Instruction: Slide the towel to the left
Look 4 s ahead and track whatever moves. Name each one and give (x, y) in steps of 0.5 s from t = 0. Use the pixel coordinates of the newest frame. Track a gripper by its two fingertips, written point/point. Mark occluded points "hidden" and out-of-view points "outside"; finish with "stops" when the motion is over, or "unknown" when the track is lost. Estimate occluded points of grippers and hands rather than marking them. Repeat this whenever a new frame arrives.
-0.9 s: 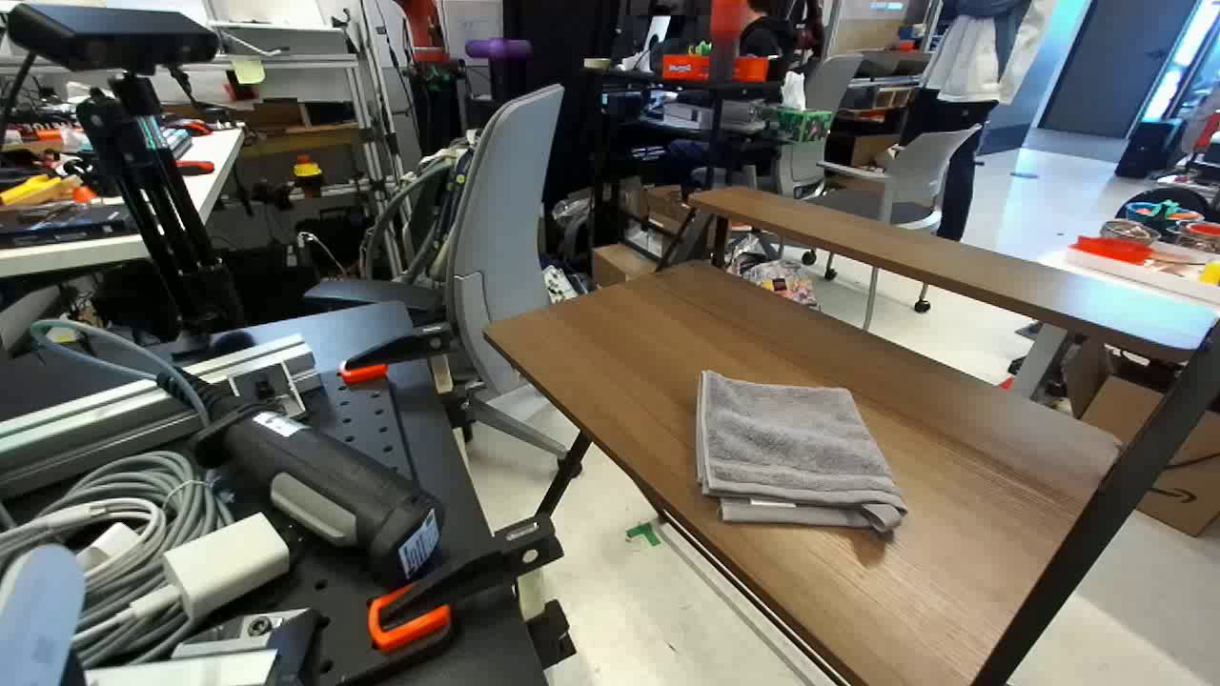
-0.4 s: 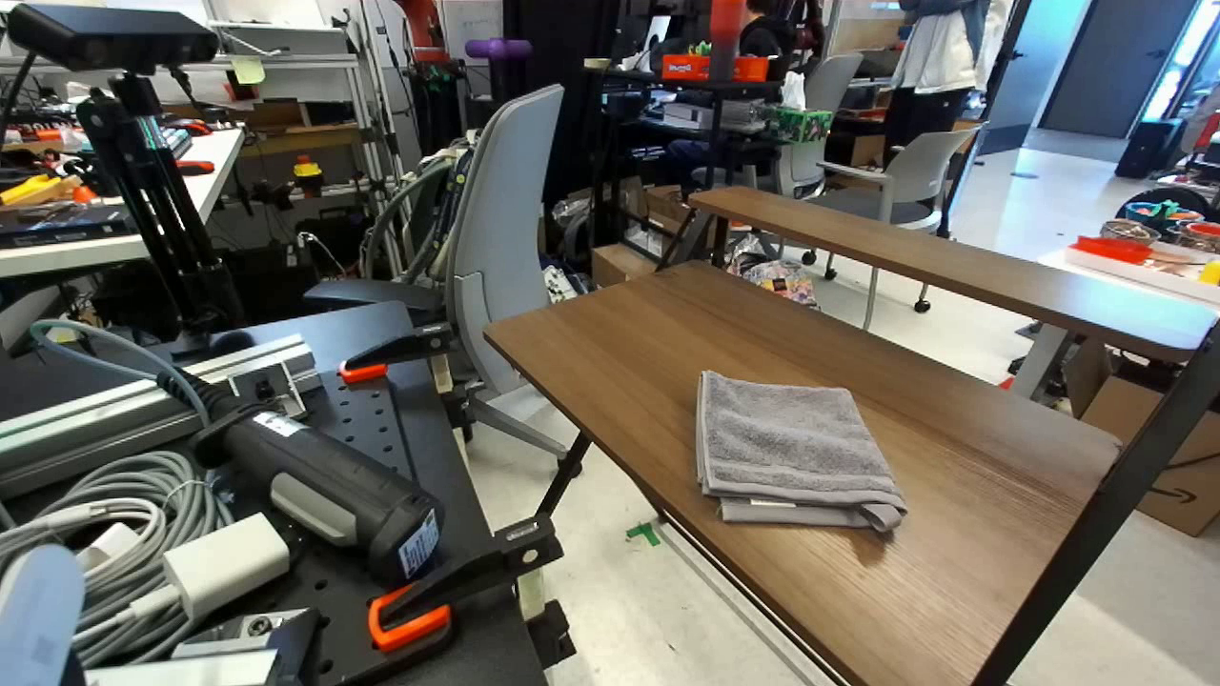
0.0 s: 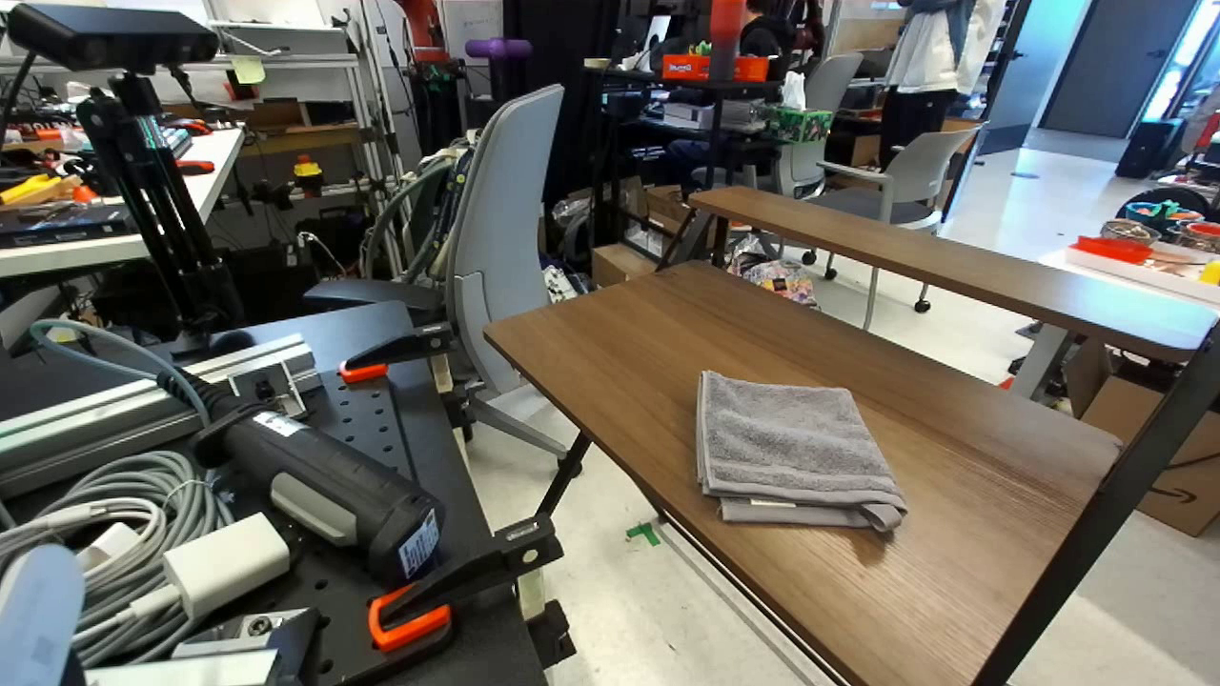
folded gray towel: (791, 450) (791, 450) (791, 450) (791, 450) (791, 450) (786, 446) (762, 426) (728, 390) (691, 355)
gripper: outside (608, 91)/(557, 88) (726, 242)/(663, 220) (790, 352)/(727, 314) (812, 417)/(754, 372) (809, 461)/(753, 413) (782, 439)/(728, 397) (745, 403)/(697, 370) (707, 373)/(665, 346)

